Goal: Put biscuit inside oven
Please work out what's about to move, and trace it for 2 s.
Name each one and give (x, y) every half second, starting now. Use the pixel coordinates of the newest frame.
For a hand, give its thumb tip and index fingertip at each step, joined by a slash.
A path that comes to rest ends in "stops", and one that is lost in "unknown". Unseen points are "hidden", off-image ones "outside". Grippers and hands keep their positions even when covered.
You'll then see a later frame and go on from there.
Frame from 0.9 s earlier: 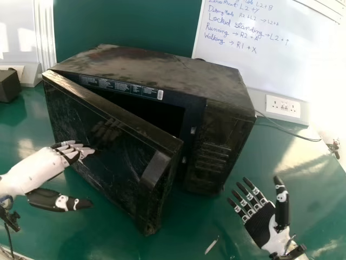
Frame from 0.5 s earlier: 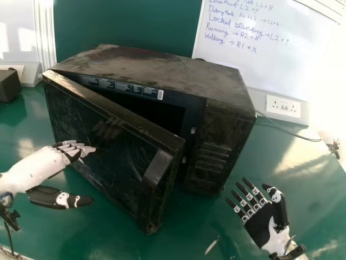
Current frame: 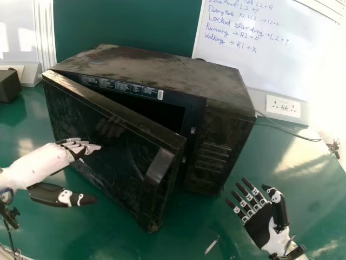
black microwave door: (114, 144) (117, 140) (122, 133) (123, 128) (127, 129)
left robot hand: (98, 199)/(106, 147) (102, 193)/(112, 142) (114, 180)/(123, 134) (124, 170)/(133, 127) (129, 164)/(137, 123)

